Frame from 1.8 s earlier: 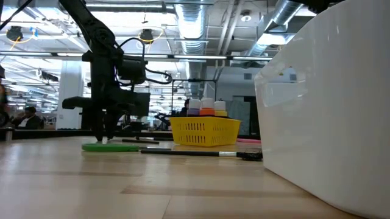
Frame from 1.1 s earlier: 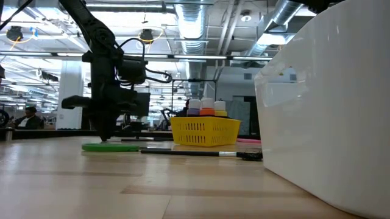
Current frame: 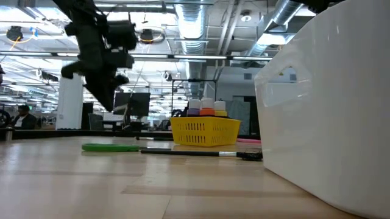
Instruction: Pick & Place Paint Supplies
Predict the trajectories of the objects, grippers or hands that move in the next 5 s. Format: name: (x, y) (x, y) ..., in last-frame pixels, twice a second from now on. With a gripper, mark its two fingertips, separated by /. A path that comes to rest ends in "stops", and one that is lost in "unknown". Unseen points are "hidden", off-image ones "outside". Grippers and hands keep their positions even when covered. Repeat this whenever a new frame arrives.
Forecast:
thin black paintbrush: (124, 106) (170, 51) hidden hidden hidden hidden hidden hidden hidden hidden hidden
robot's left gripper: (111, 111)/(111, 111) (156, 64)/(156, 64) (196, 11)/(196, 11) outside outside outside outside outside outside (206, 18)/(207, 10) (205, 21)/(206, 13)
robot's right gripper: outside/(281, 2) (272, 0)/(271, 6) outside/(246, 9) outside outside outside outside outside outside (242, 16)/(242, 17) (325, 68)/(325, 69)

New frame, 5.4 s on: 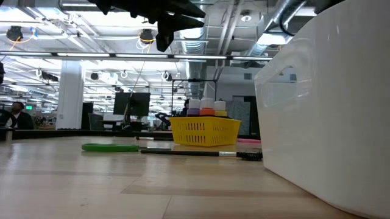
robot's left gripper: (204, 23)/(205, 16) (204, 24)/(205, 17) (203, 26)/(204, 19) (203, 26)/(204, 19) (203, 26)/(204, 19) (203, 26)/(204, 19) (203, 29)/(204, 22) (203, 29)/(204, 22) (203, 28)/(204, 21) (203, 28)/(204, 21) outside
robot's right gripper: (381, 105)/(381, 106) (379, 129)/(380, 130) (371, 142)/(372, 142) (369, 140)/(370, 142) (356, 113)/(359, 118) (374, 94)/(375, 95) (363, 100)/(363, 100) (325, 114)/(325, 114) (305, 125)/(305, 125) (301, 119)/(301, 119) (288, 59)/(288, 59)

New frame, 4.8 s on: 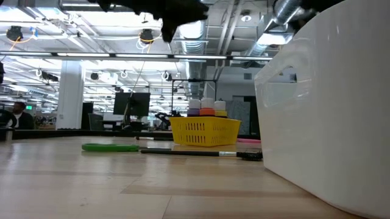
robot's left gripper: (208, 15)/(208, 9) outside (296, 14)/(304, 5) (297, 92)/(307, 91) (281, 109)/(293, 108) (283, 131)/(294, 132) (281, 141)/(292, 143) (282, 146)/(289, 147) (285, 146)/(285, 146) (281, 122)/(281, 122) (280, 87)/(280, 87)
robot's right gripper: (294, 86)/(294, 86) (285, 45)/(287, 50) (287, 12)/(287, 25) outside/(291, 5) outside outside outside outside stops

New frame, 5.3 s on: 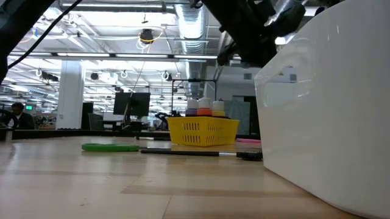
robot's left gripper: (278, 70)/(278, 70) (283, 66)/(283, 66) (288, 62)/(294, 59) (275, 87)/(285, 84) (273, 92)/(283, 89) (273, 92)/(283, 90) (273, 108)/(282, 106) (280, 124)/(290, 124) (269, 138)/(278, 139) (270, 148)/(277, 149) (273, 148)/(274, 148)

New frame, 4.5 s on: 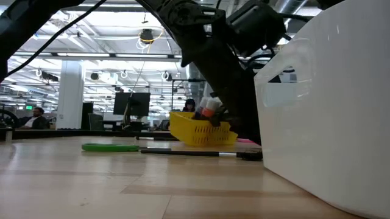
robot's left gripper: (270, 148)/(277, 149) (273, 148)/(274, 148) (277, 120)/(277, 120) (292, 64)/(292, 64) (337, 32)/(337, 32) (328, 51)/(328, 51) (341, 76)/(341, 76) (341, 66)/(349, 59) (275, 46)/(284, 40) (207, 53)/(213, 52) (183, 48)/(189, 45)

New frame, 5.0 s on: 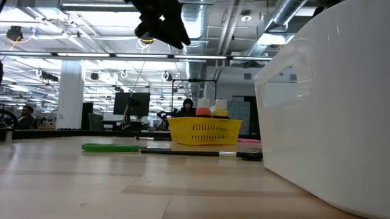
black paintbrush with silver ferrule: (156, 139) (156, 139) (156, 139) (156, 139) (156, 139) (156, 139) (156, 139) (156, 139) (157, 139) (158, 138) (168, 87)
robot's left gripper: (183, 48)/(189, 45) (171, 77)/(174, 76) (138, 99)/(129, 94) (136, 101)/(134, 99) (144, 85)/(143, 87) (143, 121)/(141, 122) (141, 133)/(139, 135) (139, 138)/(137, 140) (139, 139)/(138, 140) (139, 138)/(139, 138) (155, 92)/(155, 92)
robot's right gripper: outside (277, 5)/(276, 17) outside/(260, 10) outside outside outside outside/(256, 4) stops

